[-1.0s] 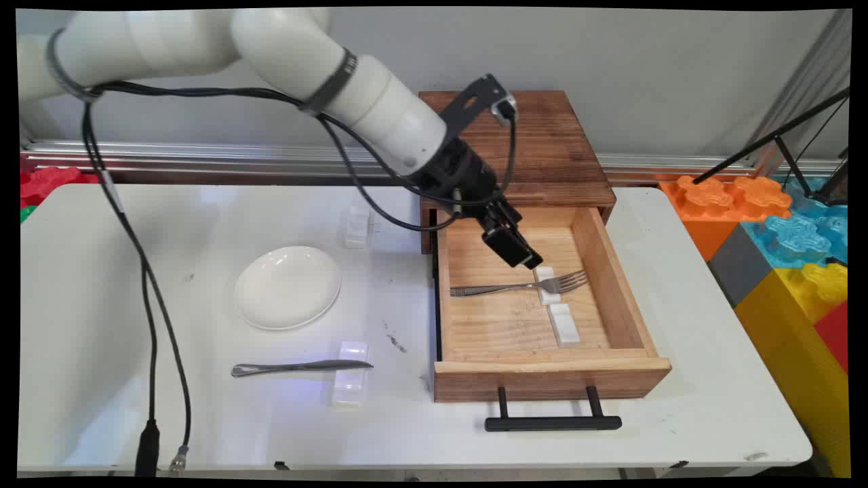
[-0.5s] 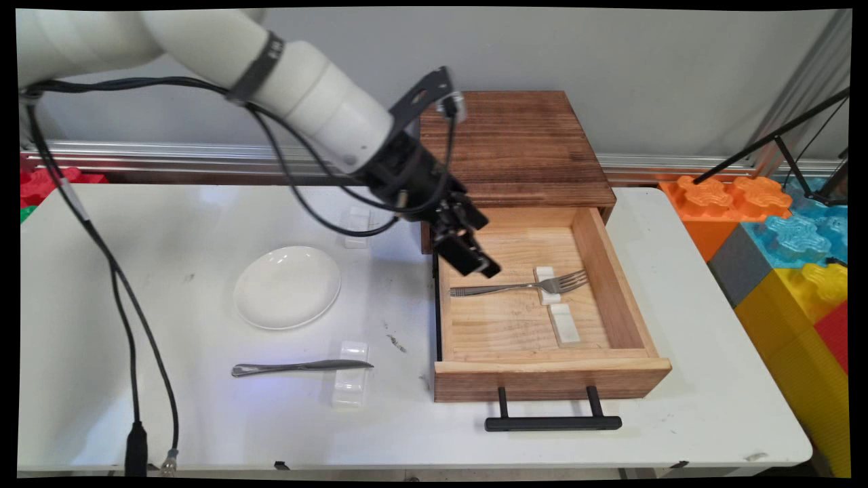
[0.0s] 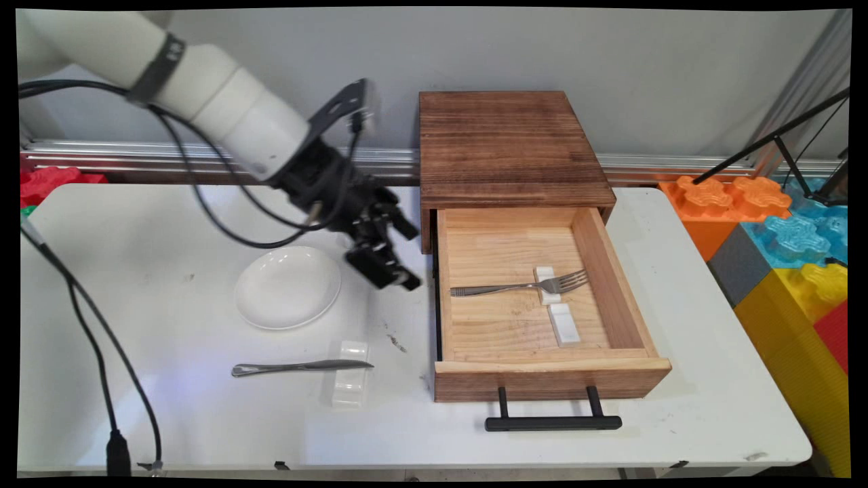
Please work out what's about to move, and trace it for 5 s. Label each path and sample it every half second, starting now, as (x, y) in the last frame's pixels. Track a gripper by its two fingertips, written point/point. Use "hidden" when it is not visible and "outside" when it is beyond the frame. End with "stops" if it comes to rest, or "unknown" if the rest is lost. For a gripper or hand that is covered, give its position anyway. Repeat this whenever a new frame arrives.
black robot gripper: (415, 283)/(414, 233) (360, 309)/(365, 258) (305, 335)/(316, 282) (271, 357)/(286, 302) (279, 369)/(292, 314) (286, 381)/(299, 327) (289, 388)/(302, 333) (292, 388)/(303, 341) (297, 380)/(305, 351) (297, 372)/(302, 353) (297, 364)/(300, 354)

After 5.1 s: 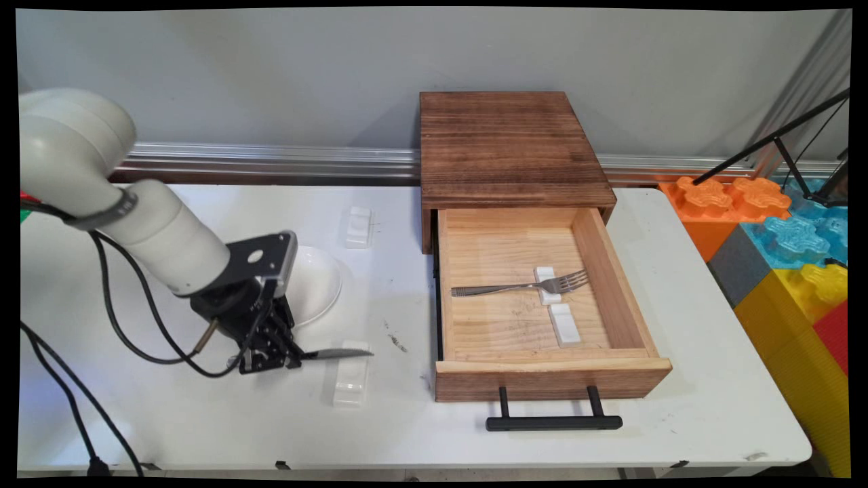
silver table knife: (300, 357) (305, 331) (333, 303) (382, 278) (449, 259) (507, 253) (540, 266) (549, 284) (541, 300) (538, 311) (532, 320)
black robot gripper: (297, 363)/(300, 354) (301, 338)/(304, 328) (329, 312)/(331, 301) (375, 288)/(377, 277) (442, 269)/(440, 257) (501, 264)/(499, 252) (535, 276)/(531, 264) (543, 294)/(539, 283) (538, 308)/(534, 297) (533, 321)/(529, 310) (528, 329)/(526, 318)

